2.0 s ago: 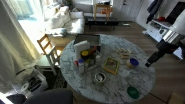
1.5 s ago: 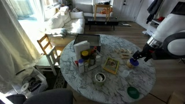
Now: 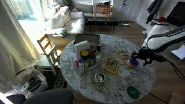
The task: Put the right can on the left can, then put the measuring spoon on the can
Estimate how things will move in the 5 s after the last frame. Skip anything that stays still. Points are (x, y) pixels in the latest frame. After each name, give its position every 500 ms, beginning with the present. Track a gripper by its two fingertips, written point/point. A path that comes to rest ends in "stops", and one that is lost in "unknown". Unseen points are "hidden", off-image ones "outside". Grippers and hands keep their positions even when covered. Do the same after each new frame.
gripper: (143, 66)/(133, 62) (141, 67)/(131, 62) (139, 66)/(130, 62) (139, 67)/(130, 62) (138, 66)/(130, 61) (138, 66)/(129, 60) (137, 66)/(129, 61) (136, 65)/(128, 60) (136, 65)/(128, 60) stops

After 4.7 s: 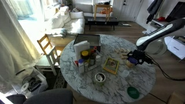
can with blue lid: (132, 62) (132, 62) (130, 61) (125, 60) (120, 61) (116, 68) (112, 71) (107, 75) (103, 75) (101, 75) (101, 75)
gripper: (135, 65)/(127, 60) (135, 65)/(127, 60) (133, 64)/(126, 60) (129, 59)/(121, 55) (124, 62)/(116, 60) (121, 67)/(113, 68) (118, 70)/(110, 73) (113, 73)/(106, 79) (108, 73)/(102, 80) (105, 72)/(100, 80) (105, 71)/(100, 79)

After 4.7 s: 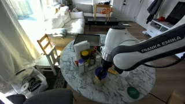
gripper: (105, 72)/(100, 79) (105, 72)/(100, 79) (105, 72)/(100, 79) (105, 72)/(100, 79) (106, 72)/(100, 79) (106, 71)/(101, 79) (107, 72)/(102, 80) (112, 71)/(106, 78) (120, 65)/(114, 70) (121, 65)/(114, 69) (125, 65)/(117, 66)

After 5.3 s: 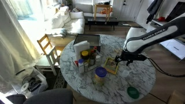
clear plastic measuring spoon: (125, 73) (125, 73) (125, 73) (125, 73) (124, 73) (121, 71) (116, 67) (110, 66) (105, 69) (102, 69) (101, 69)
gripper: (126, 66)/(117, 65) (126, 66)/(117, 65) (126, 68)/(116, 67) (125, 71)/(116, 69) (122, 74)/(119, 73) (119, 72)/(118, 72) (115, 68)/(115, 68) (108, 67)/(107, 67) (103, 70)/(103, 71) (100, 70)/(100, 70) (101, 69)/(98, 71)

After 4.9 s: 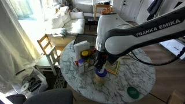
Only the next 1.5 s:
gripper: (100, 69)/(99, 71) (102, 67)/(96, 72) (101, 65)/(94, 71) (101, 60)/(93, 66)

